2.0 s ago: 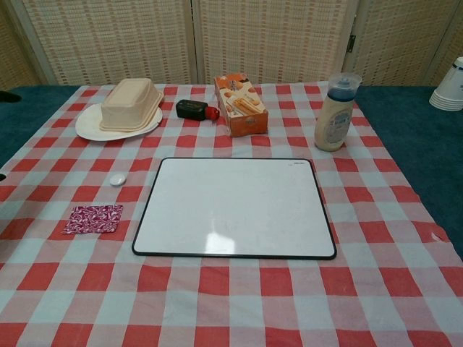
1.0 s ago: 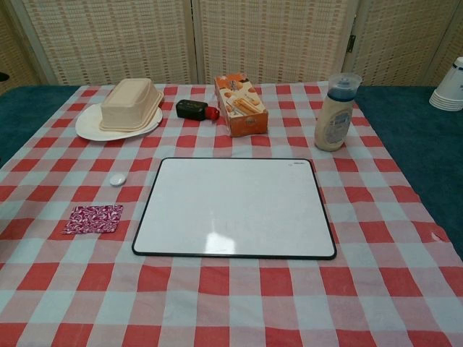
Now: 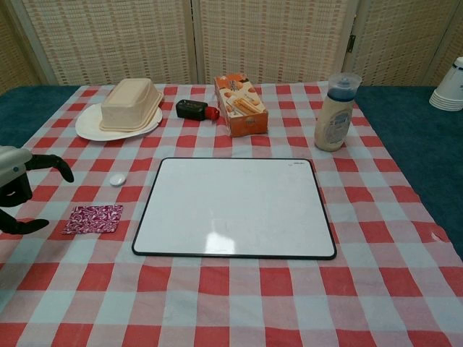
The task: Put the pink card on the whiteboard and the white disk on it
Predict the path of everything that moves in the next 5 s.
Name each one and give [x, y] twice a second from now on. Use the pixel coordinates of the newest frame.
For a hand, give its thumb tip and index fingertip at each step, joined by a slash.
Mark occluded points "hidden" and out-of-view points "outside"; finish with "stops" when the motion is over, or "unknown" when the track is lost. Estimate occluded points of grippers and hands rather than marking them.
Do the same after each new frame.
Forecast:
pink patterned card: [93, 219] [93, 219] [93, 219] [93, 219] [93, 219] [93, 219] [98, 213] [124, 199] [203, 191] [237, 197] [223, 192]
left robot hand: [48, 222]/[72, 181] [69, 229]/[92, 184] [77, 233]/[98, 191] [80, 236]/[98, 200] [81, 235]/[99, 204] [79, 235]/[96, 206] [83, 227]/[100, 198] [108, 212]/[126, 183] [187, 203]/[203, 175] [221, 208]/[237, 181] [208, 201]/[224, 173]

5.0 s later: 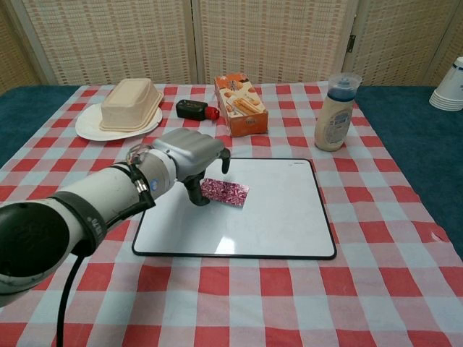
small white disk: hidden [117, 179] [117, 179] [117, 179] [117, 179] [117, 179] [117, 179] [120, 173] [160, 173] [212, 184] [228, 186]
left robot hand: [208, 201]/[224, 173] [158, 182]/[176, 157] [126, 184]/[142, 163] [112, 187]/[127, 168] [109, 187]/[122, 170] [110, 187]/[121, 172] [111, 185]/[120, 172] [114, 179]/[122, 167] [154, 179]/[162, 165] [206, 191]/[214, 177] [222, 193]/[229, 179]

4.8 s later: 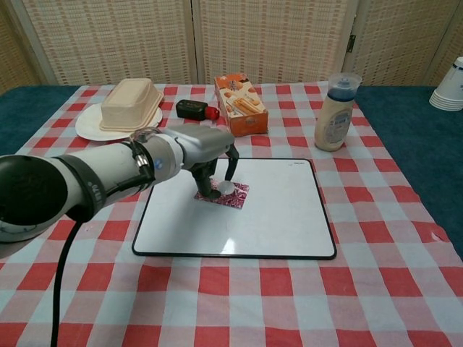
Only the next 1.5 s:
left robot hand: [220, 194]/[227, 180] [225, 191]/[232, 176] [221, 194]/[229, 179] [216, 178]/[227, 158]

